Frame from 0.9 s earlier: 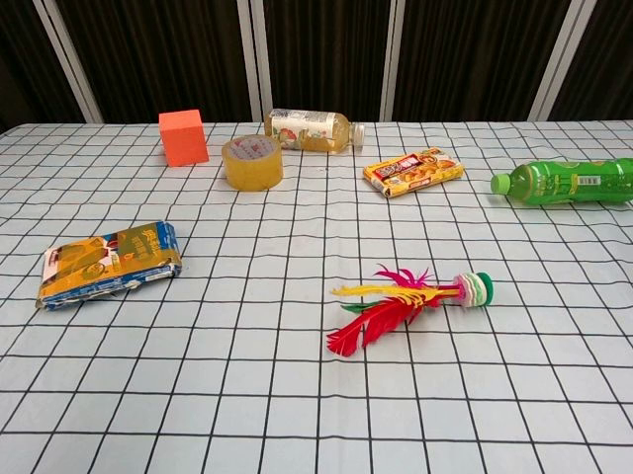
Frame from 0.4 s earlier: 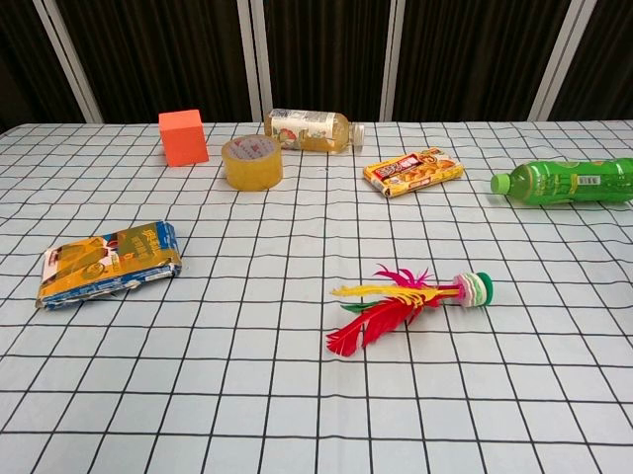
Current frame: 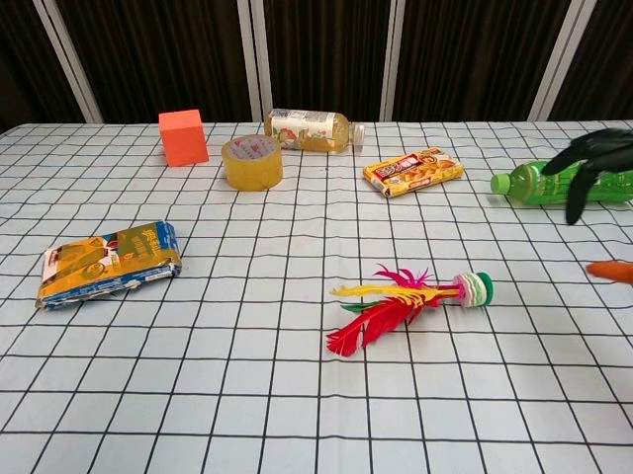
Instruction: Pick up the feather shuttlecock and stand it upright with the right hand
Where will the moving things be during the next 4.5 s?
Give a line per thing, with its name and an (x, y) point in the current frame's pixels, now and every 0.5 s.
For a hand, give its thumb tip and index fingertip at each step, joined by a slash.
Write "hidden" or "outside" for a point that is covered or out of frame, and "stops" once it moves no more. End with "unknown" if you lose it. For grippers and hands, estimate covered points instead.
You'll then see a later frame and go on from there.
colorful feather shuttlecock: (408, 304) (408, 304) (408, 304) (402, 305) (409, 268) (462, 210) (498, 200) (526, 210) (554, 222) (560, 223)
five-fingered robot hand: (587, 269)/(572, 222) (411, 315)/(415, 289) (378, 303)/(382, 284) (357, 296)/(359, 286) (385, 231)/(387, 221) (478, 165)/(481, 147) (538, 156)/(542, 131) (566, 164)/(570, 138) (593, 180)/(617, 113) outside

